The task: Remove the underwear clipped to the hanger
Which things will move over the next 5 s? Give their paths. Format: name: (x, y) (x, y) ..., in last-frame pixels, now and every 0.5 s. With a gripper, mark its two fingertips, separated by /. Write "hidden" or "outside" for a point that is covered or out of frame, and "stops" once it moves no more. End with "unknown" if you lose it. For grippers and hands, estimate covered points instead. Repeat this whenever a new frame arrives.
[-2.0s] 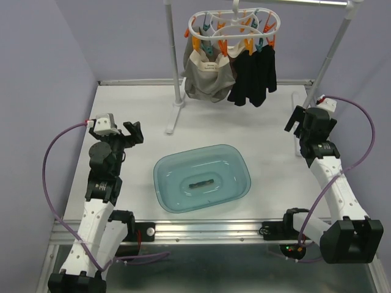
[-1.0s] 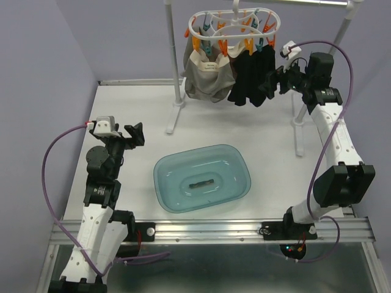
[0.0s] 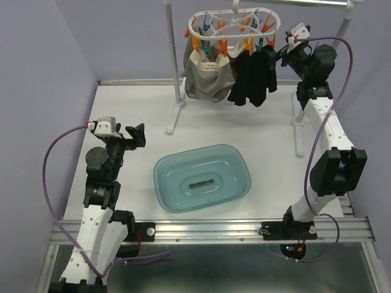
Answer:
black underwear: (253, 76) (253, 76) (254, 75) (253, 76) (245, 83) (240, 89) (242, 90) stops
robot's left gripper: (120, 123)/(142, 123) (121, 123)/(143, 124) (121, 123)/(143, 124) (121, 123)/(143, 124) (121, 123)/(143, 124) (124, 122)/(146, 124) (130, 122)/(150, 125) (155, 113)/(172, 117) (185, 91)/(203, 97) (222, 71)/(242, 74) (237, 51)/(254, 49)
robot's right gripper: (266, 47)/(288, 31) (261, 42)/(282, 29) (262, 39)/(279, 30) (268, 34)/(275, 30) (264, 35)/(276, 29) (263, 47)/(287, 35) (265, 83)/(287, 70) (256, 134)/(272, 121) (249, 145)/(263, 139) (259, 142)/(276, 133) (263, 141)/(281, 131)

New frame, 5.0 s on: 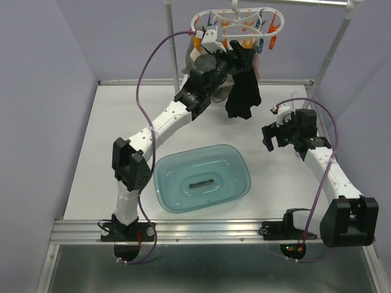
black underwear: (244, 89) (244, 90) (241, 90) (241, 94) (236, 117) stops
pink underwear: (241, 63) (241, 63) (241, 63) (239, 62) (240, 62) (248, 67) stops
robot's left gripper: (237, 51)/(254, 49) (239, 50)/(252, 47) (241, 44)/(253, 42) (243, 44)/(252, 42) (248, 38)/(249, 38) (235, 45)/(250, 44) (221, 56)/(239, 60) (212, 92)/(228, 99) (219, 118)/(233, 117) (224, 123)/(234, 117) (228, 120)/(233, 116)

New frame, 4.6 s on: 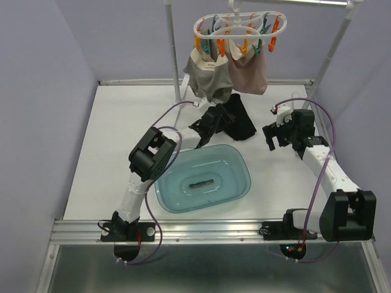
black underwear: (236, 118) (236, 119) (232, 121) (216, 128) (208, 139) (196, 169) (202, 175) stops
robot's left gripper: (225, 123)/(234, 117) (229, 120)/(232, 117) (228, 109)/(228, 109) (227, 111)/(227, 111) (208, 120)/(208, 120) (207, 150)/(207, 150) (194, 148)/(208, 159) (168, 144)/(186, 150) (162, 148)/(178, 151) (162, 147)/(178, 151) (178, 125)/(196, 129)
robot's right gripper: (267, 141)/(285, 131) (267, 141)/(285, 131) (267, 141)/(285, 131) (267, 141)/(285, 131) (267, 142)/(285, 132) (266, 145)/(284, 135) (256, 144)/(269, 131) (232, 115)/(243, 98) (226, 100)/(239, 80) (222, 95)/(234, 76) (224, 84)/(227, 80)

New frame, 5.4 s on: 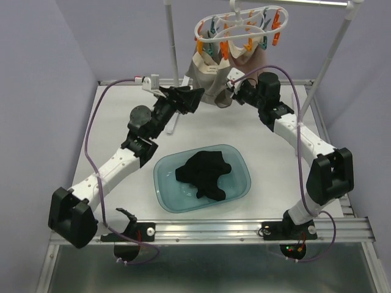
taupe underwear with cream waistband: (212, 80) (213, 82) (214, 84) (216, 83) (215, 84) (216, 85) (218, 84) (220, 86) (221, 87) (222, 87) (224, 92)
robot's left gripper: (190, 87)/(204, 89) (213, 56)/(226, 56) (218, 55)/(231, 53) (222, 52)/(232, 50) (225, 47)/(228, 46) (215, 51)/(229, 50) (207, 66)/(222, 68) (180, 73)/(195, 75) (190, 54)/(201, 55) (194, 47)/(204, 48) (197, 45)/(205, 45)
robot's right gripper: (226, 87)/(227, 87) (227, 88)/(227, 88) (228, 87)/(228, 87) (228, 88)/(228, 88) (228, 90)/(228, 90) (234, 88)/(234, 88) (238, 92)/(238, 92) (242, 95)/(242, 95) stops

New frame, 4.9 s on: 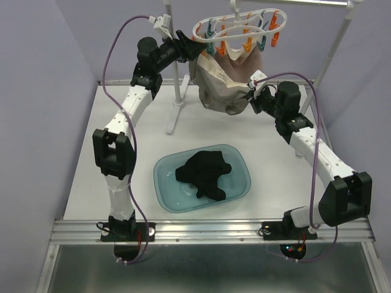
taupe underwear with cream waistband: (222, 87) (241, 123) (233, 119) (245, 126) (249, 129) (243, 127) (219, 145) (203, 170) (200, 176) stops
pink underwear: (239, 66) (241, 67) (230, 67) (232, 69) stops
robot's left gripper: (196, 45)/(205, 45) (200, 44)/(203, 44) (187, 51)/(201, 52) (168, 57)/(186, 62) (137, 101)/(159, 104) (126, 129)/(149, 130) (126, 130)/(148, 131) (126, 130)/(148, 131) (127, 130)/(149, 131) (127, 130)/(150, 131) (145, 125)/(164, 129)
robot's right gripper: (245, 95)/(245, 95) (245, 96)/(245, 96) (247, 98)/(247, 98) (252, 98)/(252, 98) (252, 96)/(252, 96) (246, 91)/(246, 90) (218, 116)/(218, 116) (199, 148)/(198, 147) (209, 170)/(203, 147) (222, 157)/(219, 133) (246, 147)/(258, 130)

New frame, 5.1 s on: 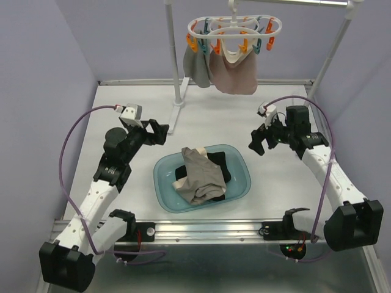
grey underwear: (197, 60) (197, 60) (197, 60) (197, 60) (197, 60) (201, 71) (219, 87) (236, 92) (233, 90) (228, 89) (221, 90)
pink underwear: (233, 69) (235, 70) (234, 70) (233, 70) (233, 70) (230, 69) (219, 65) (211, 62) stops
robot's left gripper: (149, 121)/(168, 125) (166, 91)/(185, 94) (181, 71)/(198, 73) (183, 60)/(196, 62) (193, 60)/(193, 60) (199, 70)/(199, 70) (231, 86)/(231, 86) (260, 91)/(260, 91) (256, 81)/(264, 89) (250, 73)/(264, 89) (218, 70)/(235, 83)
robot's right gripper: (248, 146)/(262, 132) (273, 132)/(293, 126) (273, 130)/(293, 124) (272, 130)/(291, 124) (271, 130)/(291, 124) (271, 130)/(290, 124) (271, 130)/(290, 124) (271, 130)/(290, 124) (271, 130)/(290, 124) (269, 133)/(287, 125) (267, 134)/(284, 125)

